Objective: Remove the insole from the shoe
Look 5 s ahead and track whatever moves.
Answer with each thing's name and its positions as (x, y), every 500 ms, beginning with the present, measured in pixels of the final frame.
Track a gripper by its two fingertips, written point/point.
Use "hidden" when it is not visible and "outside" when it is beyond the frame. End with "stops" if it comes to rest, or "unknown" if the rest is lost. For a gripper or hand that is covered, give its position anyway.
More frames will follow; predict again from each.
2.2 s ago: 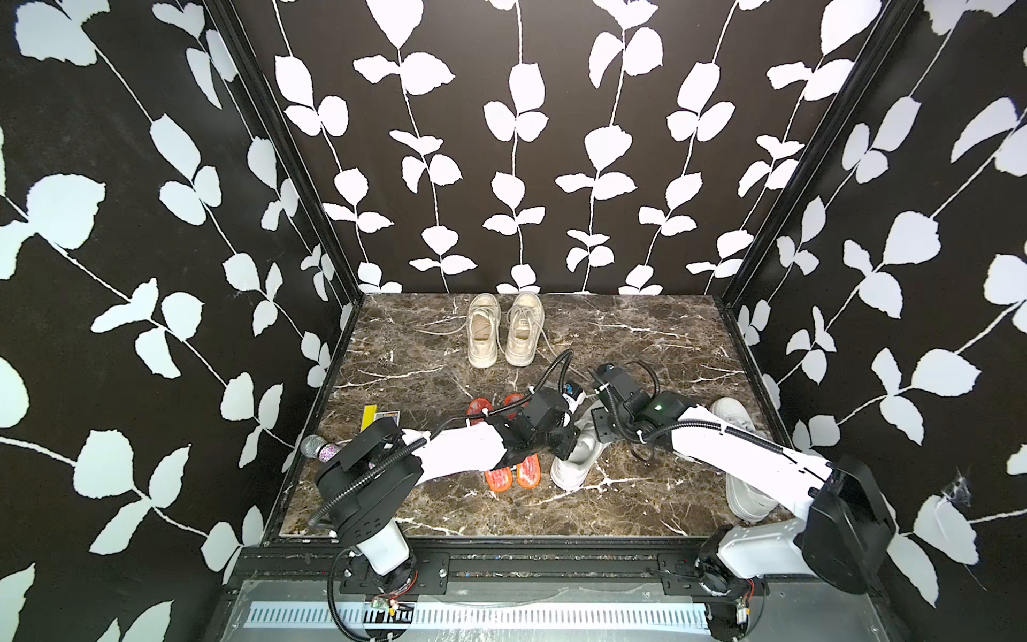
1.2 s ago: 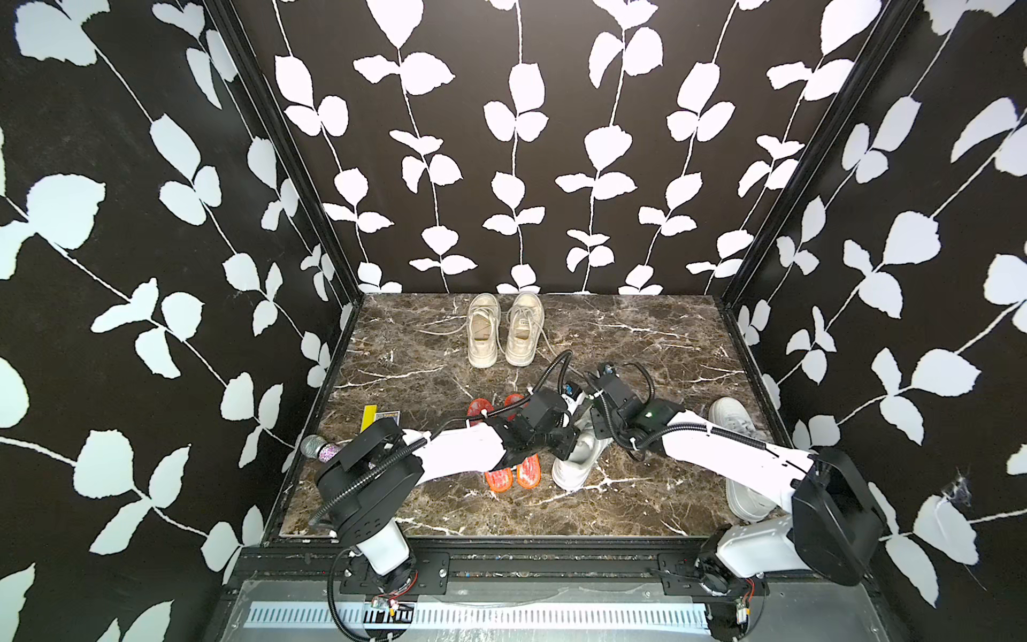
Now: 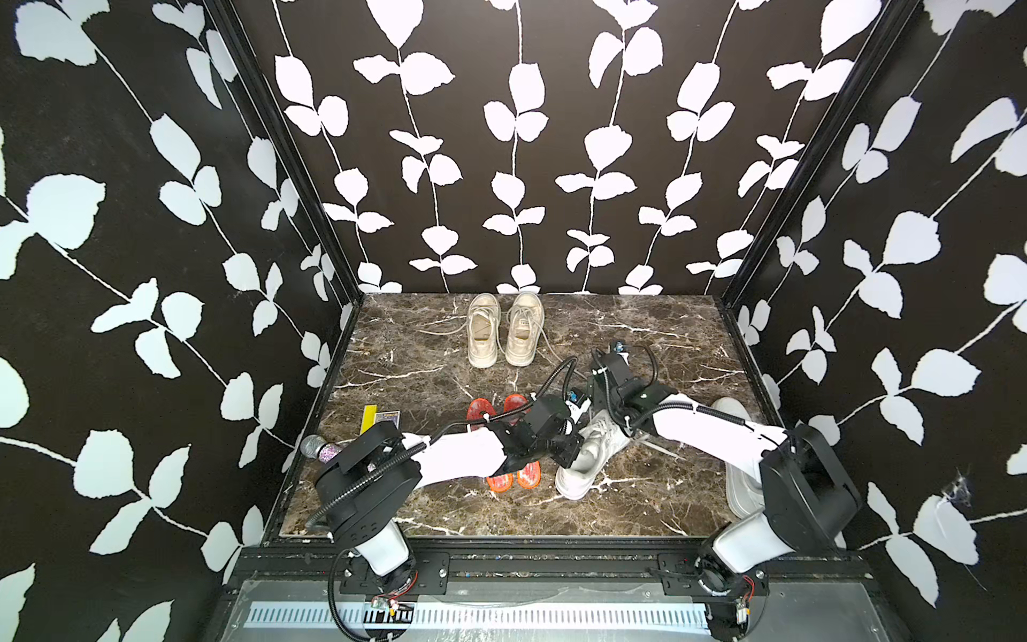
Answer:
robot's left gripper: (582, 441)/(584, 442) (577, 445)/(579, 446) (575, 442)/(576, 442) (576, 428)/(578, 428) (583, 422)/(595, 426) (591, 413)/(601, 417) (589, 413)/(591, 414) (578, 419)/(580, 420) (578, 420)/(580, 421) (576, 418)/(584, 421) (569, 417)/(587, 426)
robot's right gripper: (595, 383)/(628, 384) (607, 347)/(642, 353) (615, 353)/(654, 358) (604, 417)/(636, 418) (602, 428)/(619, 428) (605, 430)/(614, 430) (619, 429)/(622, 429) (614, 429)/(617, 430) (593, 440)/(620, 438) (591, 450)/(624, 444) (593, 428)/(627, 427)

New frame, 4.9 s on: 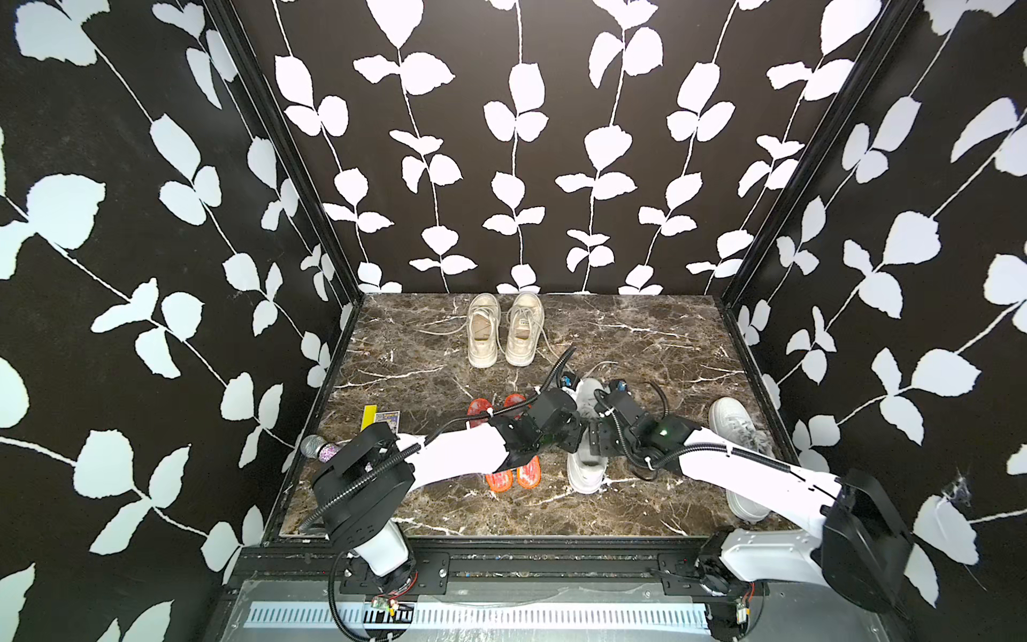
robot's left gripper: (571, 417)/(587, 424) (573, 416)/(593, 430) (578, 415)/(598, 428) (587, 408)/(600, 414) stops
robot's right gripper: (592, 434)/(625, 432) (595, 418)/(629, 419) (598, 416)/(628, 417) (600, 422)/(622, 423) (588, 436)/(601, 436) (602, 433)/(610, 433) (608, 428)/(616, 429) (604, 428)/(613, 429) (604, 431)/(615, 431) (601, 432)/(610, 432) (604, 433)/(605, 433)

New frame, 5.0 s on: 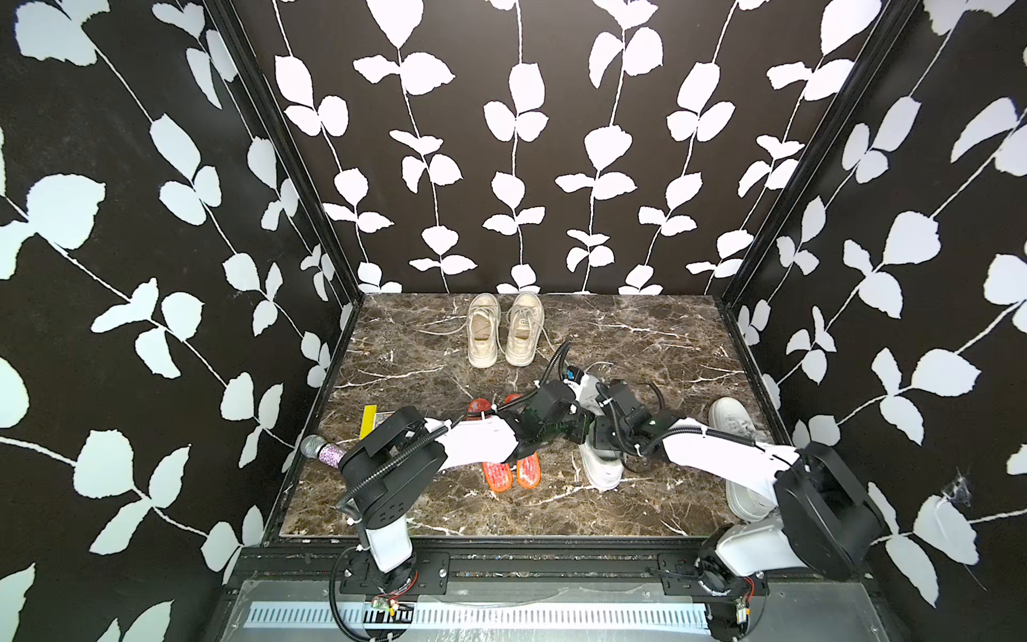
white sneaker: (597, 432) (596, 432) (596, 432) (595, 430) (593, 426) (588, 419) (583, 393) (577, 353) (574, 342) stops
white insole: hidden hidden hidden (595, 428) (595, 423) (598, 417) (621, 402) (609, 422) (590, 436) (571, 446) (568, 453)
robot's left gripper: (588, 414)/(591, 416) (588, 418)/(591, 419) (586, 414)/(589, 415) (575, 407)/(578, 408) (575, 402)/(578, 403) (577, 397)/(580, 398) (575, 373)/(577, 374) (574, 330)/(577, 330) (568, 317)/(573, 319) (553, 319)/(571, 324) (527, 332)/(551, 335)
robot's right gripper: (604, 433)/(605, 433) (600, 433)/(601, 433) (597, 428)/(598, 428) (593, 424)/(594, 425) (594, 421)/(595, 421) (612, 420)/(613, 420) (633, 408)/(634, 408) (620, 431)/(621, 431) (589, 446)/(590, 446) (574, 450)/(574, 450) (578, 450)/(596, 451)

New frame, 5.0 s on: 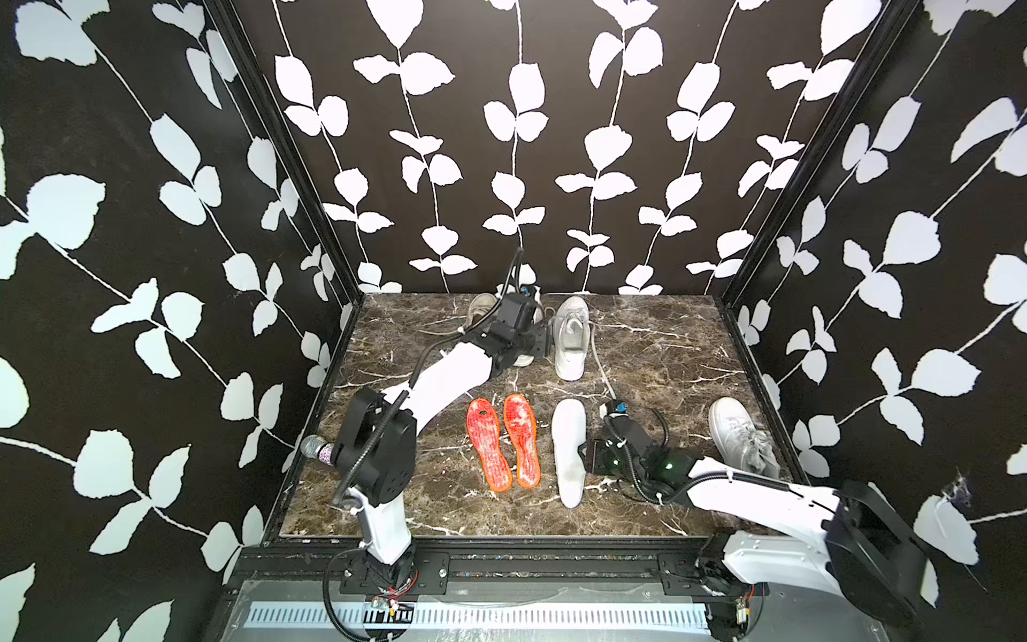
white sneaker: (745, 457) (745, 457) (745, 457) (743, 457) (733, 454) (708, 447) (663, 441) (631, 434) stops
robot's left gripper: (527, 332)/(551, 335) (507, 363)/(534, 364) (502, 373)/(530, 375) (501, 376)/(530, 378) (503, 375)/(531, 378) (511, 379)/(539, 380) (549, 388)/(575, 395) (561, 403)/(587, 412) (590, 416)/(616, 429) (599, 421)/(622, 432) (610, 419)/(621, 425)
robot's right gripper: (578, 450)/(596, 451) (663, 421)/(689, 427) (712, 439)/(747, 458) (722, 456)/(751, 475) (722, 456)/(728, 460) (695, 444)/(697, 445) (655, 447)/(656, 447) (614, 434)/(624, 436) (637, 417)/(651, 418) (646, 432)/(660, 435) (635, 432)/(650, 433)

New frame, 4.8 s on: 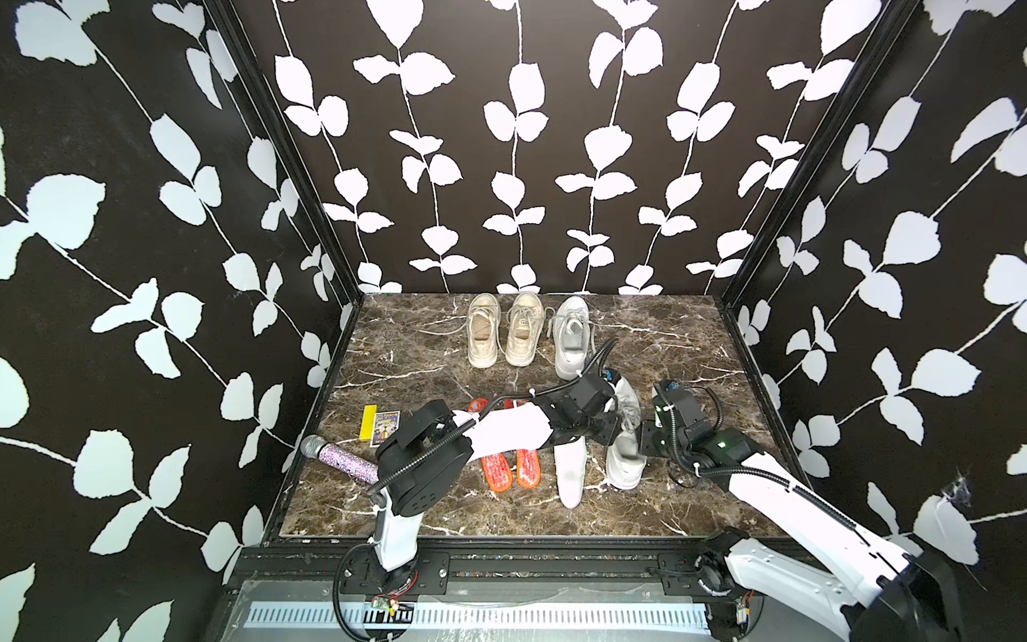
robot's right gripper: (637, 432)/(652, 434) (639, 433)/(646, 434) (645, 433)/(646, 434) (670, 424)/(671, 424) (696, 428)/(698, 428) (709, 428)/(710, 428) (716, 427)/(717, 427) (766, 422)/(767, 422) (824, 427)/(825, 428) (676, 422)/(711, 427) (637, 420)/(671, 424)

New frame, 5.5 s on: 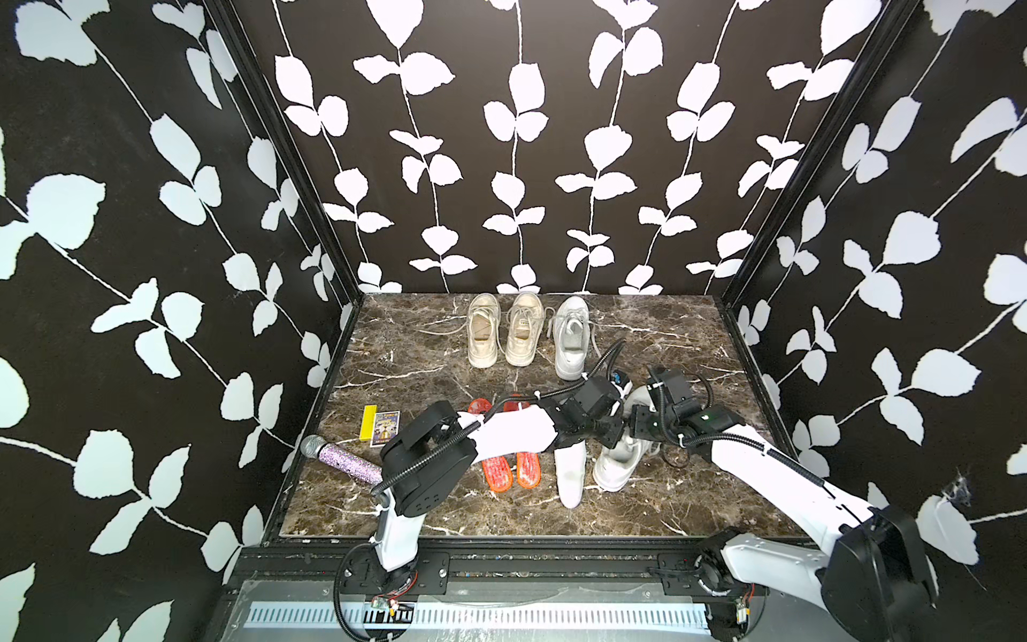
white sneaker: (626, 438) (627, 438) (628, 440) (629, 443) (620, 431) (619, 400) (622, 383) (628, 404) (636, 424) stops
robot's left gripper: (622, 424)/(624, 426) (622, 425)/(624, 427) (623, 429)/(625, 430) (622, 430)/(624, 431) (614, 424)/(616, 425) (603, 371)/(605, 372) (619, 363)/(621, 363) (622, 396)/(625, 396) (625, 405)/(635, 407) (631, 401)/(643, 413) (645, 414)/(651, 433)
robot's right gripper: (631, 421)/(653, 424) (639, 413)/(657, 416) (669, 391)/(692, 401) (686, 394)/(727, 413) (666, 437)/(708, 457) (743, 414)/(794, 446) (731, 420)/(781, 443) (645, 423)/(679, 434) (637, 430)/(673, 438) (667, 429)/(706, 443) (684, 429)/(724, 448)

